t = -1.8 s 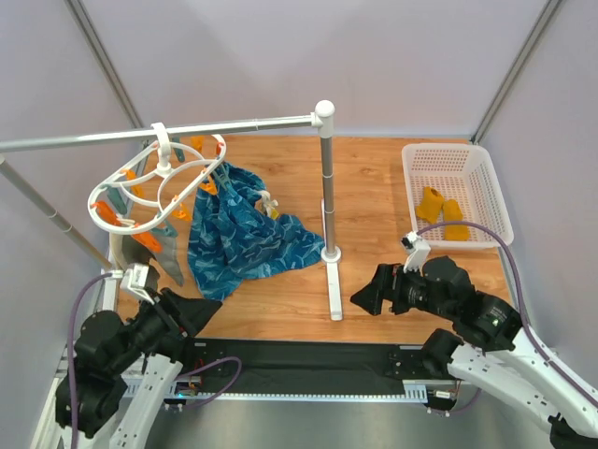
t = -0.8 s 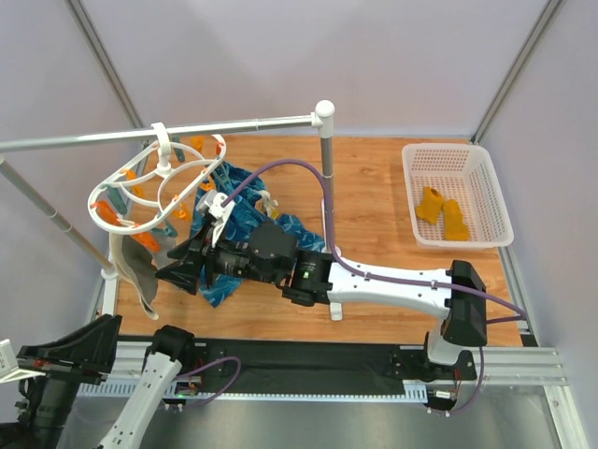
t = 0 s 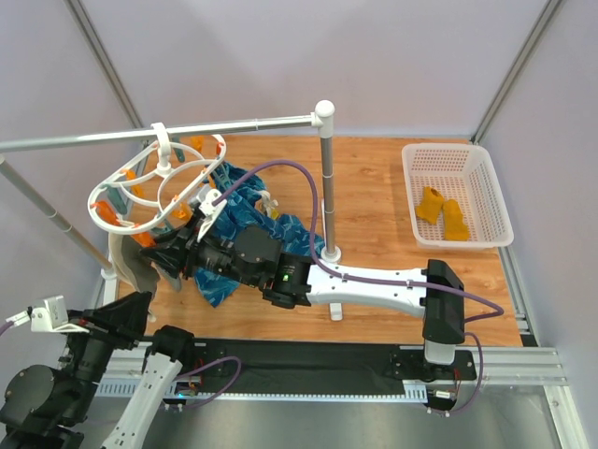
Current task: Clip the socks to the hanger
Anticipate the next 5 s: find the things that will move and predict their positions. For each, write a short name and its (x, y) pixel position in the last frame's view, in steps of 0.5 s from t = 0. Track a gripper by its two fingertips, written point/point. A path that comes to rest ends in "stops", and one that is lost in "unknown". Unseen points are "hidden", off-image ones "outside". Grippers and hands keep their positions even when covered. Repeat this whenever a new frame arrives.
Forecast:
white clip hanger: (157, 184) (162, 182) (166, 179) (168, 175) (168, 175) (173, 171) (176, 168) (174, 170) stops
grey garment with cream band: (145, 262) (154, 265) (163, 267) (171, 266) (181, 277) (177, 268) (177, 266) (177, 270) (174, 269) (177, 275) (177, 275)
dark orange clip: (143, 238) (159, 238) (173, 239) (181, 242) (184, 241) (187, 241) (189, 244) (187, 249) (185, 253) stops
light orange clip: (135, 183) (137, 184) (140, 185) (143, 187) (143, 187) (148, 184) (152, 181) (150, 183) stops
robot's left gripper: (138, 293)/(149, 291) (148, 280)/(159, 280) (154, 251)/(162, 251) (170, 239)/(175, 232) (173, 236)/(179, 230) (180, 229)/(180, 229) (179, 229)/(179, 229) (174, 238)/(174, 238) stops
robot's right gripper: (141, 248)/(148, 241) (154, 247)/(155, 246) (180, 248)/(180, 247) (184, 249)/(185, 248) (187, 247)/(188, 246) (190, 246)/(190, 245) (208, 259)/(228, 236) (393, 222)/(410, 226) (426, 190)/(440, 202) (431, 189)/(441, 198) (434, 196)/(442, 204)

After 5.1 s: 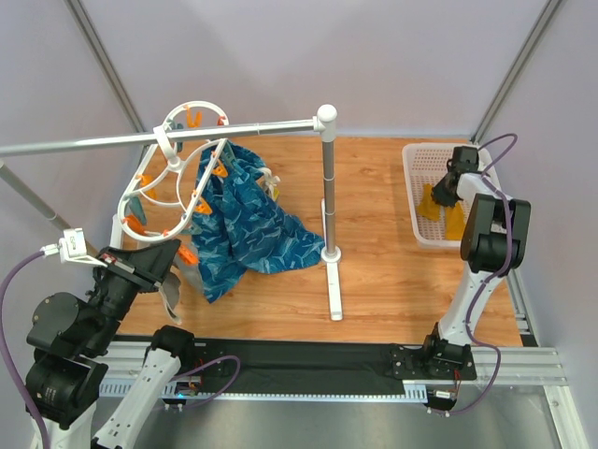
white clip hanger: (173, 171) (174, 170) (176, 169) (184, 169) (198, 170) (200, 170) (201, 170) (202, 169) (203, 169) (203, 168) (188, 178)
yellow sock: (431, 202) (426, 184) (400, 238) (297, 322) (229, 308) (230, 295) (228, 290) (227, 285) (232, 281) (235, 281) (229, 270)
grey garment with cream band: (177, 275) (176, 275) (179, 278) (184, 279) (192, 278) (190, 276) (192, 276) (193, 276) (193, 276) (193, 276) (188, 273)
dark orange clip: (187, 254) (188, 254) (190, 255) (196, 256) (203, 258) (204, 258) (204, 258) (205, 258) (205, 258) (206, 258) (197, 247)
light orange clip: (149, 186) (150, 185) (153, 186) (159, 187) (171, 184) (174, 184) (174, 184) (175, 183) (176, 182) (176, 182) (159, 185)
robot's left gripper: (176, 240)/(176, 240) (178, 240)/(178, 240) (180, 241)/(180, 241) (188, 242)/(188, 242) (197, 243)/(197, 243) (198, 243)/(198, 243) (198, 243)/(198, 243) (199, 243)/(199, 243) (199, 243)/(199, 243) (200, 243)/(200, 243) (198, 255)/(214, 261)
robot's right gripper: (437, 199)/(438, 201) (437, 181)/(437, 181) (411, 222)/(411, 222) (298, 318)/(298, 318) (231, 301)/(231, 301) (231, 289)/(231, 289) (224, 279)/(224, 279) (227, 273)/(227, 273) (227, 271)/(227, 271) (230, 269)/(230, 269) (224, 265)/(224, 265)

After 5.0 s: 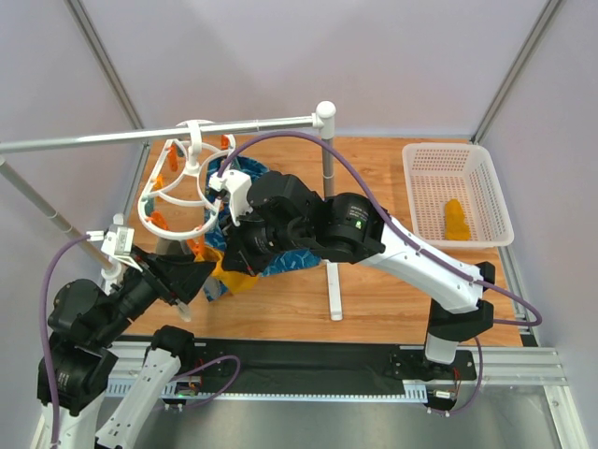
white clip hanger: (186, 179) (190, 178) (191, 178) (190, 178) (192, 180) (199, 181) (208, 174) (221, 168) (227, 175) stops
yellow sock: (228, 268) (221, 251) (220, 248) (220, 252) (220, 253) (225, 253) (237, 250) (228, 253) (239, 249) (265, 242) (258, 245)
grey garment with cream band: (187, 272) (186, 274) (188, 275) (191, 276) (189, 272) (192, 274) (207, 273) (216, 262) (223, 257) (218, 268) (231, 271)
dark orange clip: (196, 246) (196, 241) (197, 239) (196, 241) (195, 241) (200, 239) (214, 236) (215, 241) (217, 236) (240, 240) (243, 237)
light orange clip: (157, 185) (162, 186) (166, 189) (164, 191) (165, 190) (171, 194) (183, 191) (192, 181) (195, 176) (198, 183) (205, 190)
robot's left gripper: (197, 256)/(214, 261) (173, 265)/(193, 264) (172, 267)/(192, 264) (171, 270)/(191, 267) (182, 280)/(190, 282) (202, 265)/(205, 267) (203, 245)/(207, 247) (161, 267)/(170, 269) (169, 253)/(185, 251) (170, 248)/(194, 250) (222, 242)/(229, 246)
robot's right gripper: (224, 265)/(224, 264) (239, 266)/(252, 252) (236, 215)/(244, 205) (210, 231)/(218, 216) (206, 229)/(208, 227) (214, 226)/(216, 223) (229, 226)/(230, 224) (259, 223)/(260, 221) (276, 233)/(297, 212) (278, 236)/(291, 221) (291, 251)/(300, 235)

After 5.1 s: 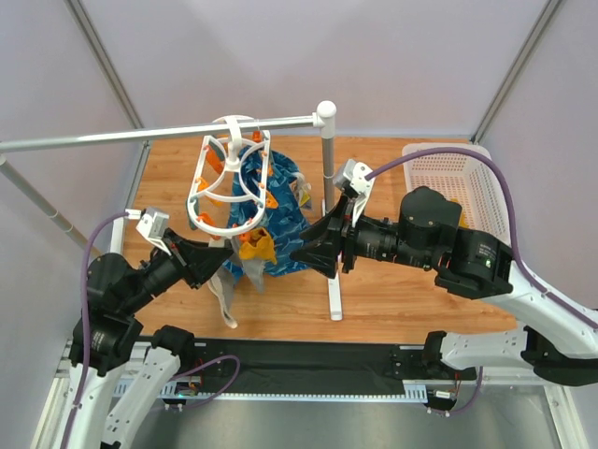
yellow sock: (257, 246) (263, 253) (265, 245) (255, 251) (264, 247) (272, 244) (278, 235) (278, 238) (278, 240) (277, 238) (286, 226)
grey garment with cream band: (234, 271) (241, 283) (230, 269) (226, 272) (235, 267) (243, 271) (248, 263) (244, 269) (247, 269) (250, 274) (265, 282)
dark orange clip: (244, 237) (246, 239) (248, 239) (239, 239) (247, 239) (256, 236) (264, 229) (262, 230) (262, 232) (263, 232) (269, 227)
robot's left gripper: (227, 246)/(231, 249) (233, 247)/(236, 250) (201, 252)/(216, 263) (163, 228)/(182, 231) (177, 207)/(198, 213) (189, 200)/(210, 209) (207, 198)/(214, 201) (213, 209)/(219, 212) (213, 211)/(218, 213) (214, 214)/(219, 216) (187, 229)/(208, 238)
robot's right gripper: (290, 252)/(299, 236) (279, 253)/(288, 237) (265, 256)/(275, 240) (264, 258)/(273, 241) (264, 258)/(273, 241) (266, 258)/(275, 241) (272, 259)/(280, 242) (276, 274)/(284, 257) (204, 324)/(221, 289) (218, 270)/(232, 258) (262, 256)/(262, 256)

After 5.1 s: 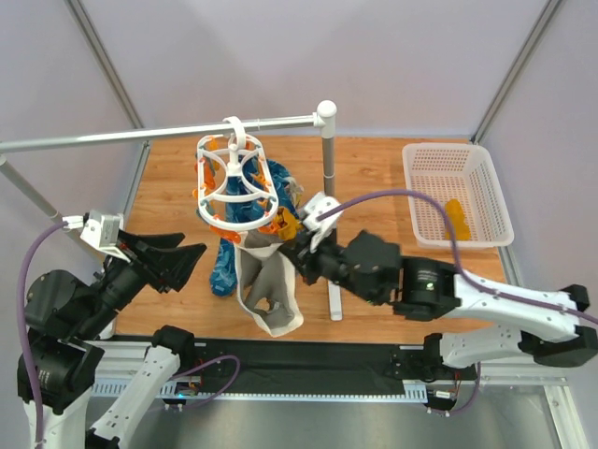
white clip hanger: (236, 179) (247, 175) (247, 172) (246, 170) (246, 169) (244, 178) (233, 176) stops
yellow sock: (289, 224) (307, 214) (317, 201) (315, 200) (314, 195) (312, 216) (316, 210) hidden hidden (318, 205) hidden
grey garment with cream band: (268, 283) (314, 257) (317, 253) (303, 258) (285, 264) (290, 273) (297, 276) (293, 265) (290, 268) (283, 262) (284, 265)
dark orange clip: (270, 226) (297, 208) (310, 186) (310, 183) (309, 182) (311, 203) hidden (305, 185) (307, 185) hidden hidden
light orange clip: (205, 199) (223, 203) (241, 208) (245, 210) (249, 213) (242, 223) stops
robot's left gripper: (183, 234)/(204, 243) (182, 228)/(202, 231) (206, 204)/(224, 209) (226, 193)/(240, 201) (246, 198)/(247, 199) (243, 207)/(244, 208) stops
robot's right gripper: (278, 247)/(278, 247) (319, 231)/(319, 231) (324, 225)/(324, 225) (320, 231)/(323, 229) (322, 243)/(330, 235) (282, 291)/(278, 275) (240, 251)/(245, 243) (249, 230)/(257, 224) (247, 227)/(258, 220) (237, 241)/(245, 233) (247, 231)/(252, 226)

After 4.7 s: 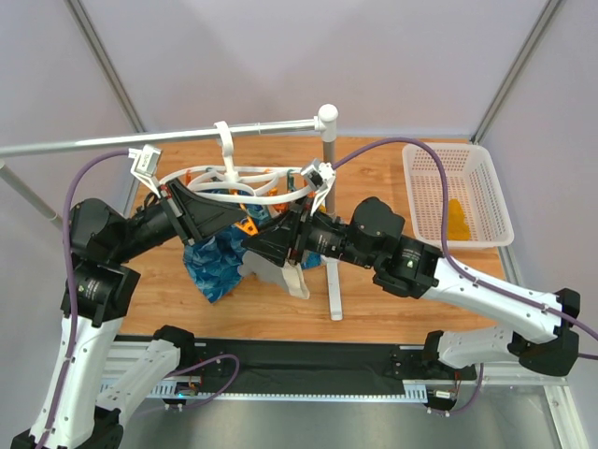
white clip hanger: (236, 180) (236, 178) (240, 173) (242, 169) (239, 167) (236, 165) (235, 163) (237, 158) (233, 158) (230, 157) (227, 157)
yellow sock: (317, 206) hidden (316, 199) (315, 198) (311, 198) (305, 196) (305, 195) (302, 193) hidden hidden hidden
grey garment with cream band: (276, 265) (290, 265) (285, 263) (282, 257) (277, 256) (276, 254) (270, 255) (274, 252) (278, 254) (283, 257) (286, 258)
light orange clip: (247, 224) (244, 223) (241, 217) (238, 212) (236, 211) stops
robot's left gripper: (244, 210)/(245, 211) (244, 210)/(245, 211) (195, 233)/(204, 233) (215, 217)/(223, 206) (218, 212)/(225, 203) (223, 211)/(231, 202) (225, 202)/(236, 193) (225, 198)/(236, 190) stops
robot's right gripper: (242, 240)/(249, 232) (247, 231)/(248, 230) (248, 225)/(248, 225) (248, 218)/(248, 217) (243, 216)/(243, 216) (238, 214)/(238, 214) (237, 213)/(237, 213) (236, 210)/(236, 210) (237, 210)/(237, 209) (234, 220)/(247, 210) (281, 245)/(303, 224)

